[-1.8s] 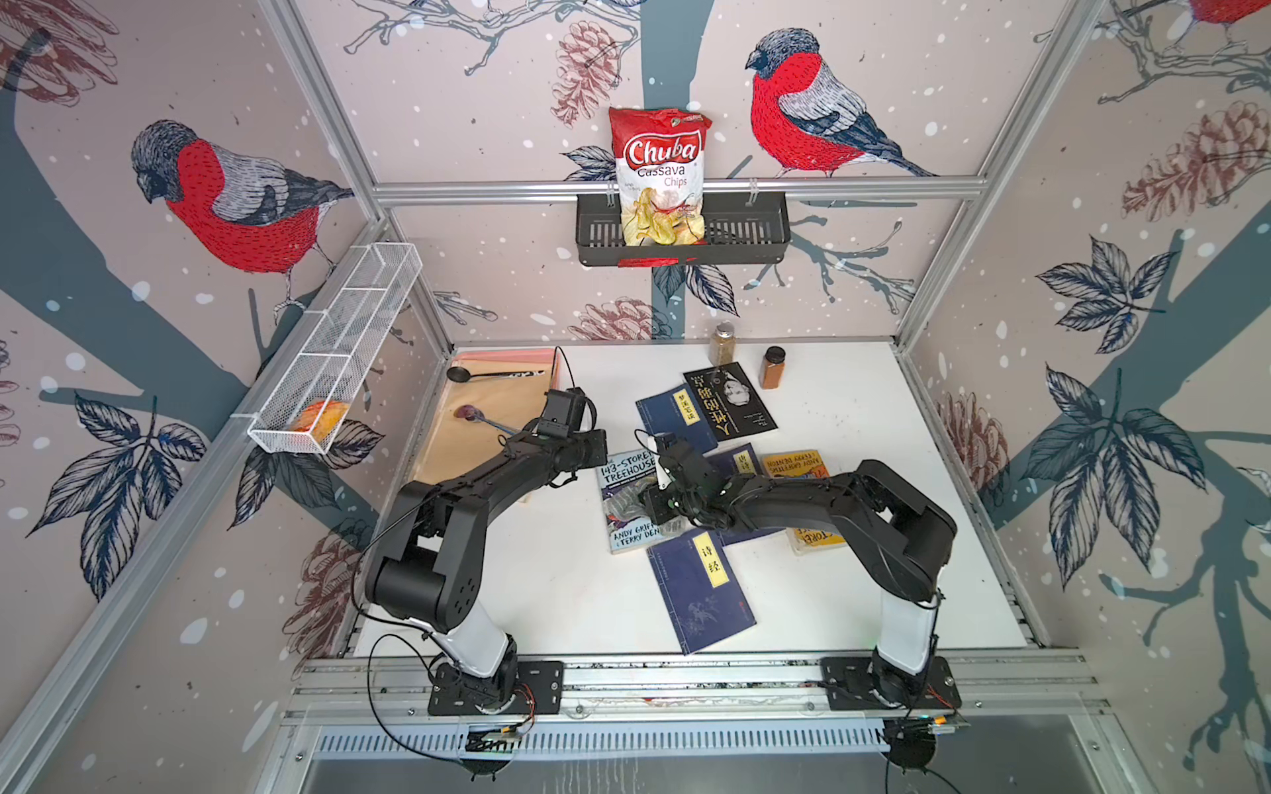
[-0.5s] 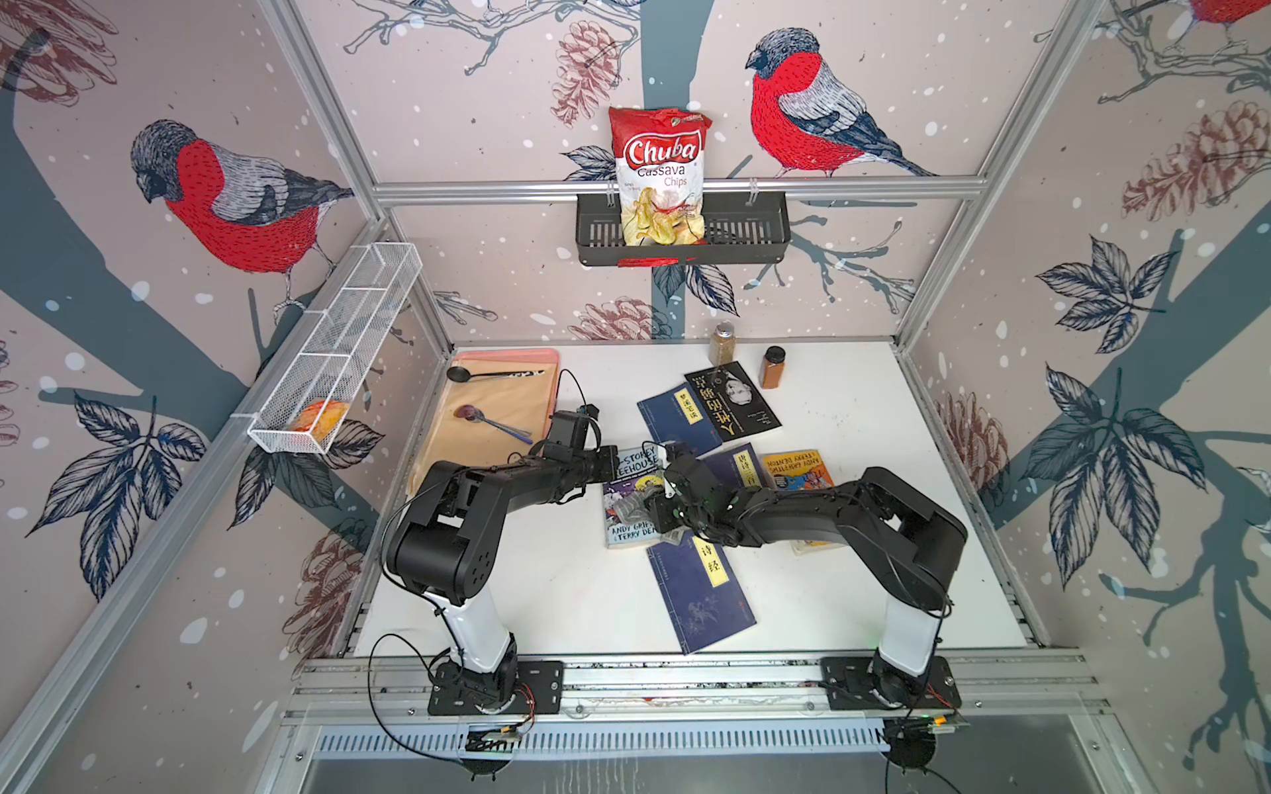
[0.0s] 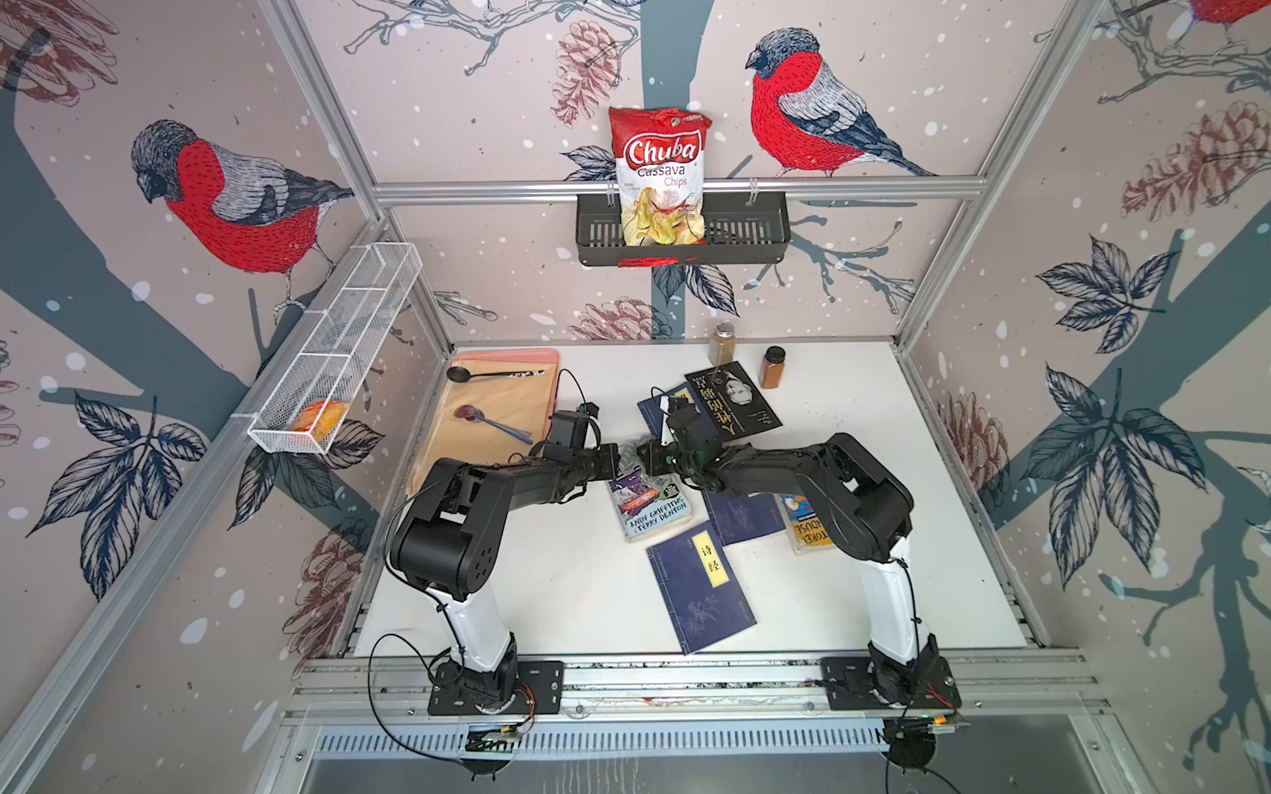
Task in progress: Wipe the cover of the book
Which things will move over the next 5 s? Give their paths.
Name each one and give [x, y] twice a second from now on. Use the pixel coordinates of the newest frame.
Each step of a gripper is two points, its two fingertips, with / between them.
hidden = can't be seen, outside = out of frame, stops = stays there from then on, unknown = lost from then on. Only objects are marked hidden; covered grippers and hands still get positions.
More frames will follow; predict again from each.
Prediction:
grey cloth: [638, 459] [651, 514] [658, 508] [652, 494] [638, 482] [636, 500] [632, 498] [619, 482] [614, 477] [617, 472] [651, 470]
robot's right gripper: [640, 453]/[643, 453] [651, 500]/[654, 499] [642, 461]/[645, 461] [639, 479]/[642, 479] [645, 492]/[649, 491] [615, 471]/[618, 470] [634, 497]/[638, 496] [614, 472]/[616, 471] [616, 472]/[618, 471] [608, 458]/[611, 458] [652, 449]/[659, 447]

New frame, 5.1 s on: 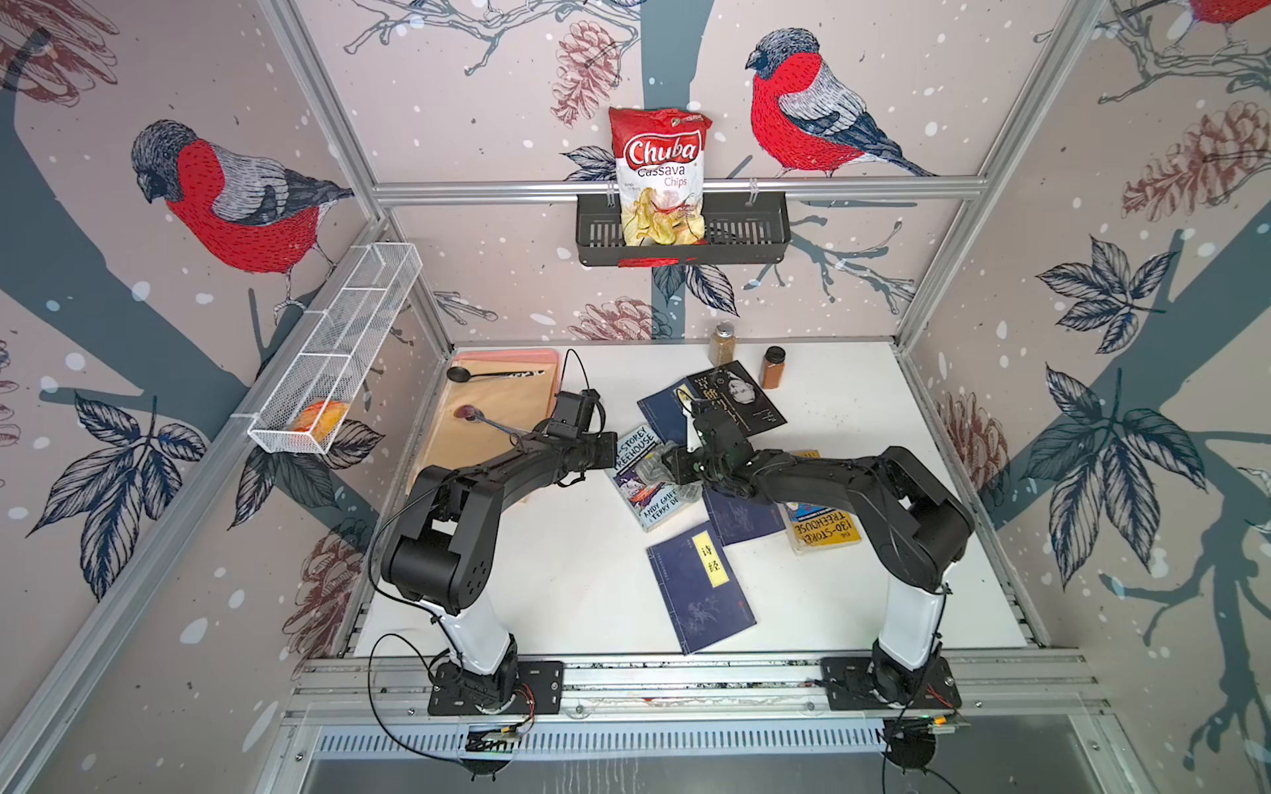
light blue paperback book: [649, 474] [648, 471] [632, 453] [616, 440] [609, 444] stops
grey cloth: [659, 470] [681, 472] [666, 461] [648, 457] [661, 457] [690, 453] [664, 470] stops
robot's left gripper: [611, 449]/[611, 449] [629, 484]/[629, 484] [610, 448]/[610, 448] [599, 435]/[599, 435] [596, 446]/[608, 445] [601, 455]/[629, 456] [594, 465]/[623, 466] [618, 511]/[648, 515] [635, 576]/[664, 579] [665, 588]/[684, 587] [677, 580]/[677, 580]
robot's right gripper: [661, 457]/[669, 455] [680, 465]/[688, 464] [648, 449]/[655, 448] [633, 446]/[640, 445] [659, 434]/[674, 430] [672, 433]/[688, 430] [630, 453]/[660, 442] [694, 489]/[732, 481] [717, 571]/[750, 564] [721, 585]/[736, 582] [700, 577]/[715, 574]

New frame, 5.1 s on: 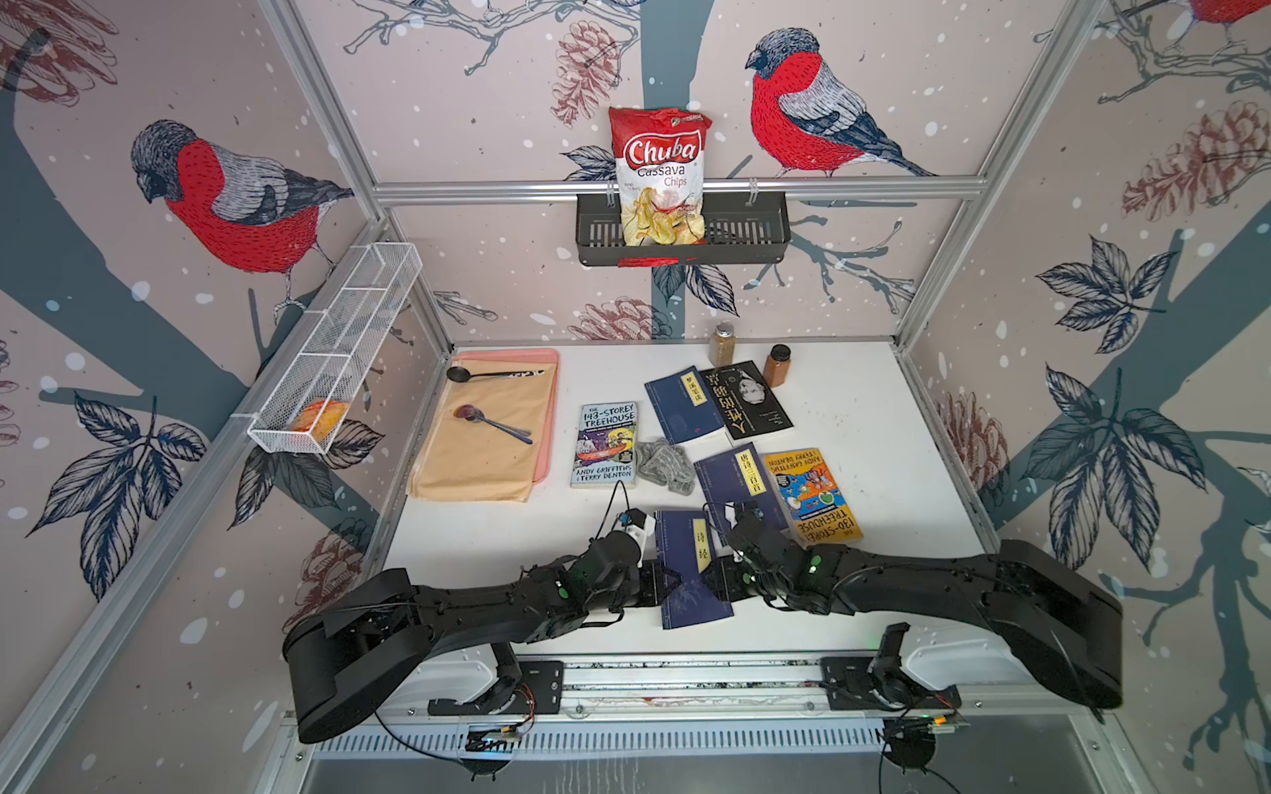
navy book with yellow label: [693, 568] [713, 476] [741, 488] [740, 486] [744, 484] [769, 482] [799, 479] stops
navy book with yellow label: [739, 494] [741, 494] [743, 494] [743, 494] [748, 494] [773, 493] [801, 488] stops
yellow paperback book: [810, 498] [810, 498] [810, 498] [814, 494] [825, 490] [862, 487] [874, 490] stops
robot's left gripper: [678, 577]/[679, 577] [704, 488]/[705, 488] [726, 499]/[727, 498] [717, 493]/[735, 491] [702, 494]/[724, 497] [732, 497]/[753, 502] [763, 486]/[783, 491] [711, 456]/[736, 459] [579, 433]/[607, 426] [566, 445]/[593, 438] [560, 438]/[588, 431]
robot's right gripper: [701, 575]/[719, 572] [777, 473]/[803, 479] [779, 473]/[807, 478] [768, 480]/[795, 483] [783, 467]/[810, 470] [830, 455]/[861, 462] [839, 428]/[873, 438] [791, 421]/[825, 427] [654, 413]/[682, 410] [615, 435]/[636, 431] [603, 447]/[622, 444]

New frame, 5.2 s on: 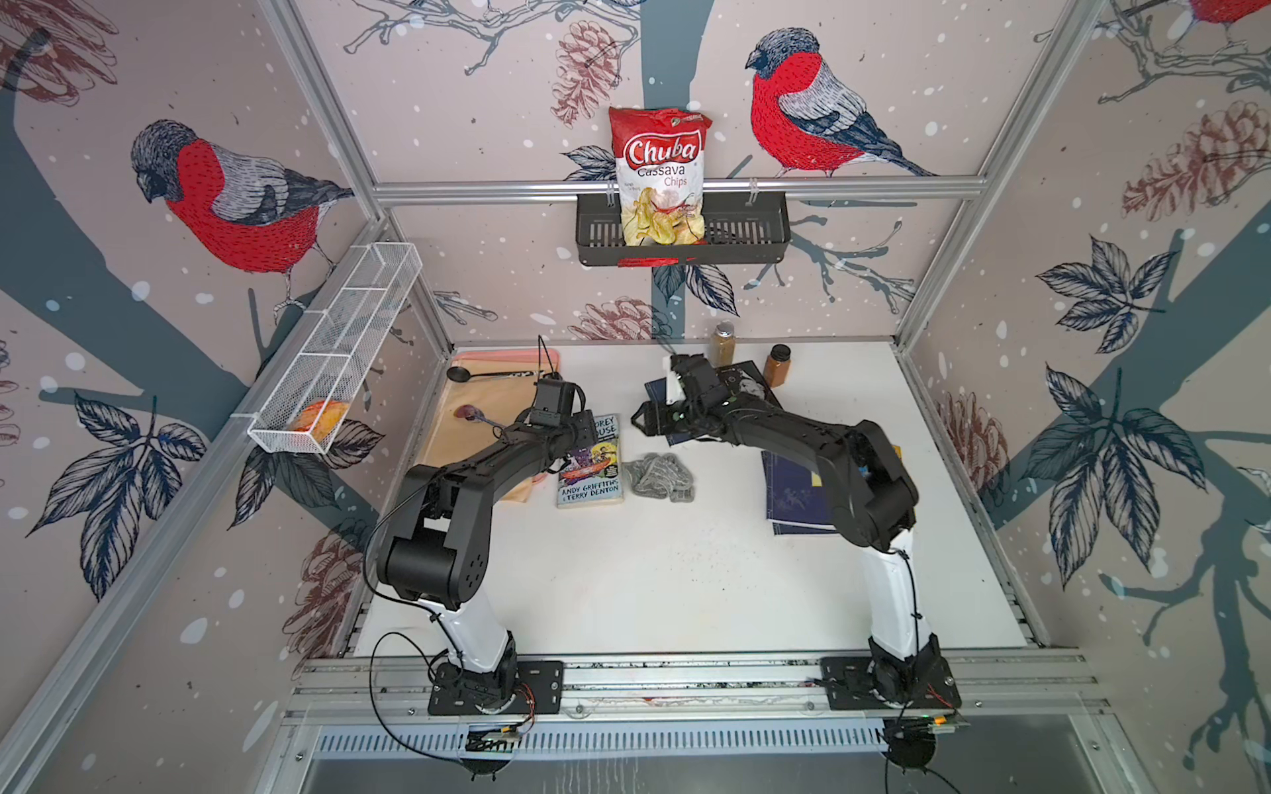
grey cloth: [659, 476] [659, 476] [659, 476] [656, 495] [651, 514] [644, 532] [638, 550] [658, 533] [688, 504] [695, 482] [698, 476]
blue book with yellow label: [683, 403] [683, 403] [681, 403] [680, 429] [679, 451] [679, 466] [679, 482] [679, 491] [682, 492] [690, 493] [696, 495]
robot's left gripper: [564, 430]/[591, 424] [633, 417]/[658, 413] [652, 420]/[675, 416] [657, 432]/[657, 432] [658, 487]/[658, 487] [632, 470]/[654, 468] [576, 480]/[602, 474] [578, 479]/[603, 474] [624, 491]/[648, 491] [665, 516]/[687, 520] [654, 478]/[674, 479]
robot's right gripper: [632, 418]/[656, 416] [700, 408]/[725, 409] [697, 413]/[711, 412] [694, 433]/[705, 431] [700, 493]/[712, 490] [694, 514]/[724, 506] [634, 555]/[666, 532] [647, 546]/[649, 545] [692, 483]/[694, 483] [694, 471]/[696, 471] [696, 472]/[698, 472]

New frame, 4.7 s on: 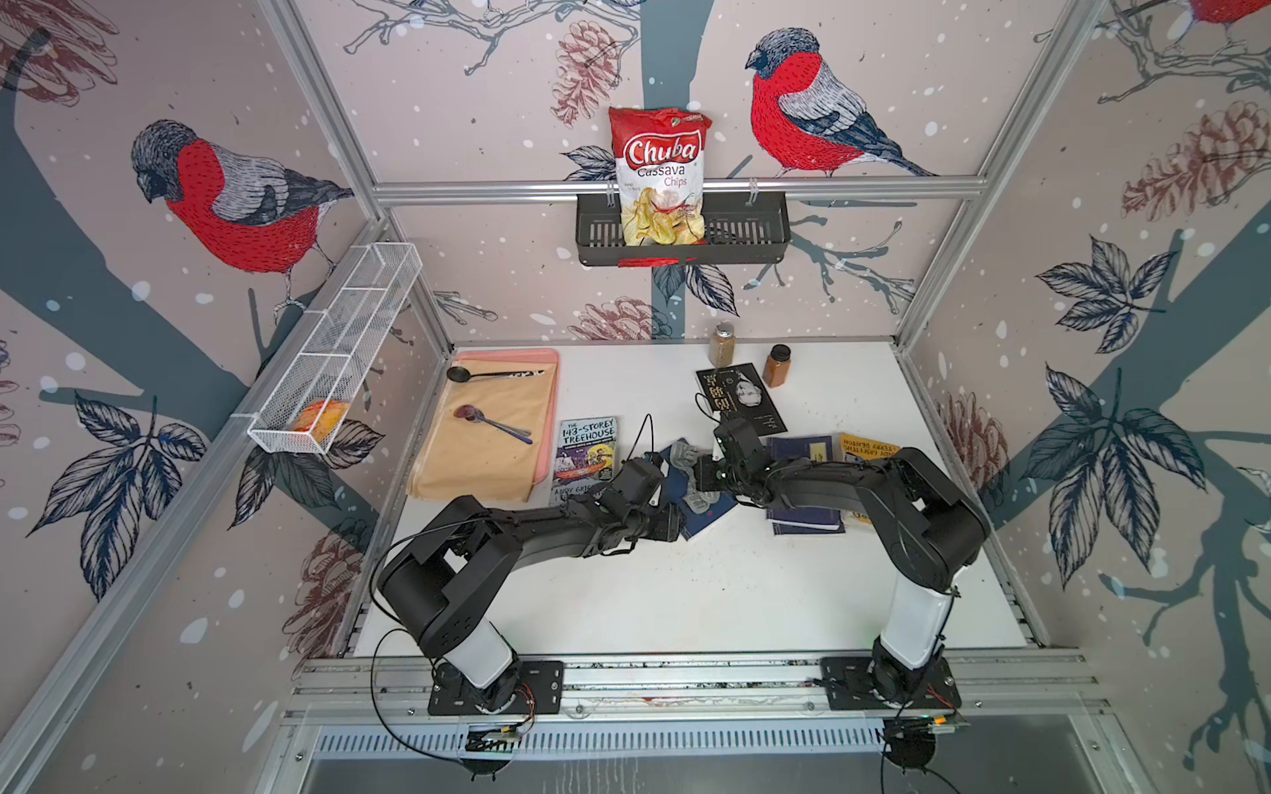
grey cloth: [693, 472] [701, 478] [704, 492] [701, 490] [696, 482] [697, 494] [681, 482] [696, 501] [691, 508] [679, 510] [670, 509]
robot's left gripper: [661, 515]/[684, 518] [659, 471]/[669, 472] stops
robot's right gripper: [693, 469]/[696, 469] [699, 475]/[701, 475] [708, 496]/[711, 496] [689, 460]/[691, 460] [710, 501]/[712, 501] [678, 468]/[680, 468] [679, 476]/[681, 477] [711, 506]/[713, 506] [676, 477]/[677, 477] [667, 488]/[669, 488] [680, 515]/[682, 515]

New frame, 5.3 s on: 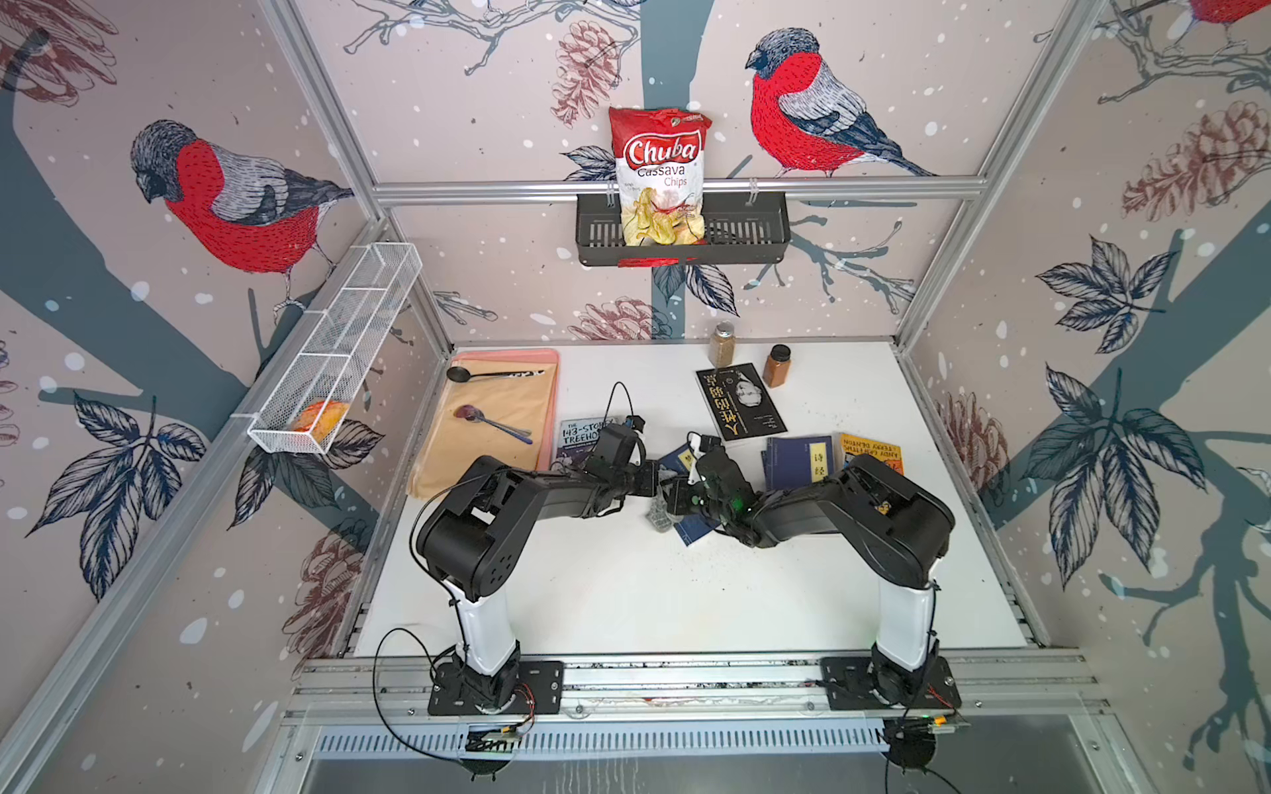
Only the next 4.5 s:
grey cloth: [665, 508] [656, 491] [679, 500] [726, 528] [714, 504] [721, 509] [745, 530] stops
blue book with yellow label: [695, 494] [695, 494] [727, 518] [724, 515] [725, 515] [714, 522] [702, 527] stops
robot's left gripper: [658, 473]/[658, 473] [646, 467]/[646, 467] [652, 469]/[652, 469] [676, 486]/[676, 486] [690, 497]/[690, 497] [695, 494]/[695, 494] [694, 493]/[694, 493] [671, 485]/[687, 489] [660, 504]/[681, 508] [670, 516]/[687, 517]
robot's right gripper: [661, 490]/[662, 490] [649, 474]/[651, 474] [670, 482]/[672, 482] [723, 501]/[725, 501] [714, 496]/[716, 496] [719, 494]/[721, 494] [745, 521]/[753, 523] [750, 501]/[784, 505] [730, 527]/[752, 526] [721, 524]/[733, 524]

